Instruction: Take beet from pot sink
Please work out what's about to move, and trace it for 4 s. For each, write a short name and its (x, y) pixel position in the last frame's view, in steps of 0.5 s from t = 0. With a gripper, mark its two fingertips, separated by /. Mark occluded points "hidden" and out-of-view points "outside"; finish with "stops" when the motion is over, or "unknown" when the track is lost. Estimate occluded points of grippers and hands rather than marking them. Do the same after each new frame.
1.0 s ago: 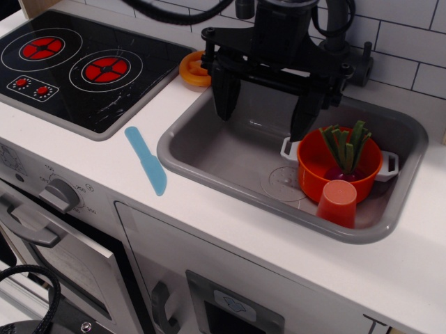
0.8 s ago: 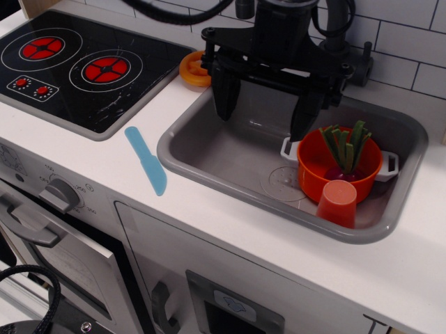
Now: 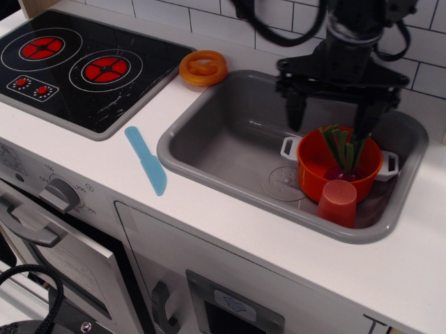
purple toy beet with green leaves: (344, 159) (345, 159) (346, 159) (342, 134) (337, 100) (318, 109) (289, 139) (270, 166) (283, 184)
black robot gripper: (295, 129)/(360, 139) (328, 142)/(390, 148) (336, 150)/(374, 153) (340, 128)/(358, 130) (336, 94)/(349, 95) (317, 102)/(329, 104) (290, 132)/(302, 134) (271, 160)/(283, 162) (284, 179)/(297, 182)

